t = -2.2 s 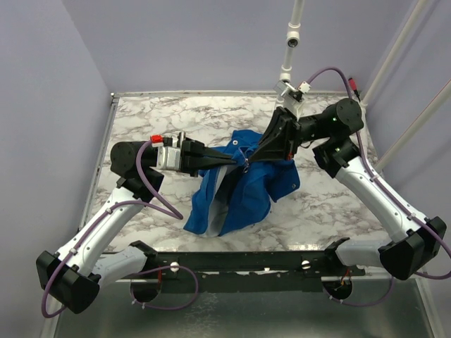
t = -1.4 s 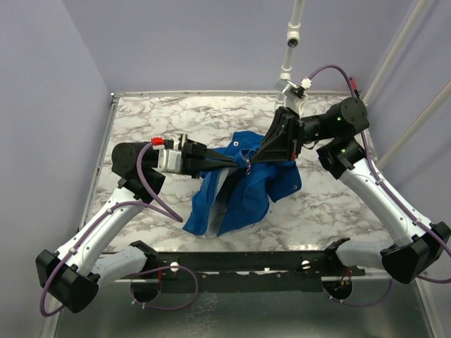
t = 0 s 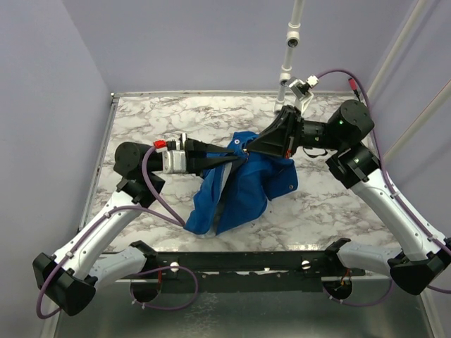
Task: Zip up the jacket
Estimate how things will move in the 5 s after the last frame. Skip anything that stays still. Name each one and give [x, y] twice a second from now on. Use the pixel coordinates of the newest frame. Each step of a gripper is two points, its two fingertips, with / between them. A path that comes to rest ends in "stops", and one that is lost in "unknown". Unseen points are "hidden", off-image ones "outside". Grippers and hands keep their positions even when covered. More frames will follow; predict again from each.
robot's left gripper: [240, 151]/[240, 153] [234, 137]/[237, 154] [232, 138]/[236, 157] [235, 139]/[242, 157] [236, 143]/[239, 148] [236, 143]/[237, 145] [238, 142]/[239, 144] [238, 139]/[240, 144] [237, 137]/[240, 142] [238, 142]/[238, 142] [239, 147]/[239, 147]
robot's right gripper: [245, 146]/[245, 146] [245, 142]/[244, 142] [243, 136]/[243, 136] [243, 137]/[243, 137] [243, 138]/[243, 138] [248, 136]/[248, 136] [248, 137]/[247, 137] [247, 140]/[247, 140] [247, 141]/[247, 141] stops

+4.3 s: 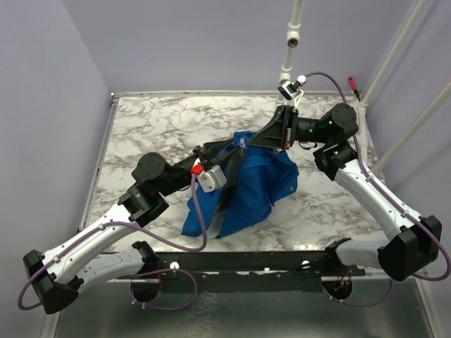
blue jacket: [240, 184] [239, 185] [239, 187] [239, 189] [239, 190] [239, 190] [240, 192] stops
robot's left gripper: [238, 139]/[239, 143] [238, 144]/[238, 144] [239, 149]/[239, 149] [243, 155]/[243, 155] [245, 157]/[245, 157] [246, 159]/[246, 159] [250, 163]/[250, 163] [247, 165]/[247, 165] [246, 169]/[246, 169] [245, 169]/[245, 169] [243, 164]/[243, 164]
robot's right gripper: [247, 141]/[247, 141] [245, 142]/[245, 142] [245, 144]/[245, 144] [245, 145]/[245, 146] [246, 149]/[246, 150] [246, 149]/[246, 150] [246, 144]/[247, 146] [250, 138]/[251, 141] [257, 136]/[259, 137] [264, 152]/[263, 149] [264, 166]/[266, 145]

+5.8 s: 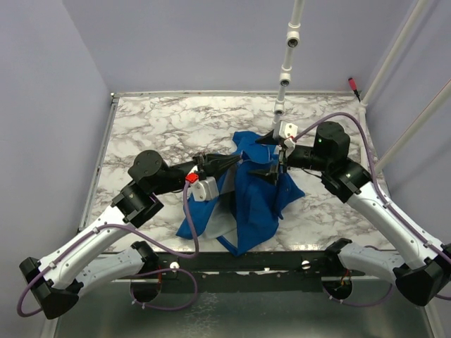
robot's left gripper: [241, 156]/[241, 156] [239, 157]/[239, 157] [239, 157]/[239, 157] [238, 158]/[238, 158] [232, 141]/[238, 164] [237, 149]/[240, 173] [230, 152]/[230, 167] [229, 147]/[230, 157] [234, 148]/[234, 155] [236, 158]/[236, 158] [235, 162]/[235, 162]
robot's right gripper: [248, 171]/[255, 142] [244, 170]/[248, 140] [237, 172]/[232, 140] [236, 168]/[235, 166] [239, 169]/[239, 169] [240, 167]/[239, 167] [240, 165]/[240, 165] [239, 161]/[239, 161] [238, 162]/[238, 162] [239, 164]/[239, 163] [249, 162]/[244, 151]

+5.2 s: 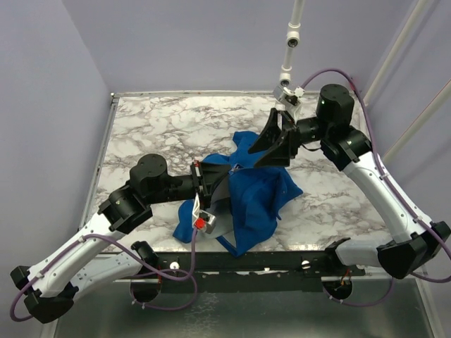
robot's right gripper: [254, 164]/[248, 151] [250, 165]/[243, 158] [247, 161]/[240, 163] [240, 162]/[234, 167] [244, 163]/[239, 166] [259, 160]/[253, 162] [260, 160]/[255, 159] [257, 172]/[252, 172] [240, 169]/[234, 175] [245, 163]/[237, 169] [247, 164]/[242, 168]

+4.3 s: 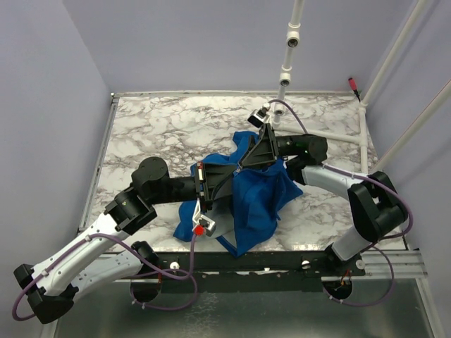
blue jacket: [238, 194] [238, 194] [238, 194] [238, 194] [238, 194] [238, 193] [238, 190] [235, 178] [217, 171] [191, 179] [181, 200]
robot's left gripper: [236, 169]/[236, 169] [236, 169]/[236, 169] [237, 169]/[237, 169] [237, 169]/[237, 169] [236, 169]/[236, 169] [237, 170]/[237, 170] [236, 167]/[236, 167] [227, 150]/[227, 150] [170, 141]/[170, 141] [112, 137]/[112, 137] [156, 157]/[156, 160]
robot's right gripper: [242, 162]/[234, 168] [247, 165]/[240, 170] [248, 163]/[244, 165] [246, 165]/[246, 165] [248, 161]/[248, 161] [249, 157]/[249, 157] [260, 136]/[260, 136] [280, 101]/[280, 101] [287, 95]/[287, 95] [313, 93]/[313, 93] [237, 140]/[253, 132]

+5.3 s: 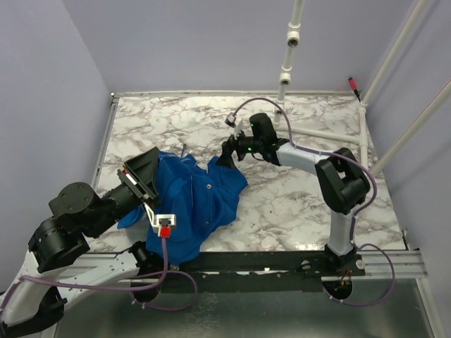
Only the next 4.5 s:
blue jacket: [184, 202] [190, 199] [222, 185] [253, 173] [254, 175] [254, 175] [254, 176] [252, 177] [242, 180] [233, 182]
robot's left gripper: [161, 150]/[161, 153] [164, 152]/[164, 154] [195, 162]/[194, 164] [193, 185]/[180, 205] [254, 144]/[257, 175] [287, 133]/[293, 156] [277, 140]/[280, 161] [268, 154]/[268, 154] [229, 160]/[229, 160] [238, 168]/[238, 168]
robot's right gripper: [215, 164]/[225, 150] [199, 179]/[200, 176] [287, 130]/[288, 130] [298, 155]/[302, 156] [302, 148]/[308, 149] [307, 149]/[319, 153] [309, 149]/[321, 153] [301, 145]/[313, 148] [277, 159]/[280, 152] [258, 191]/[257, 182]

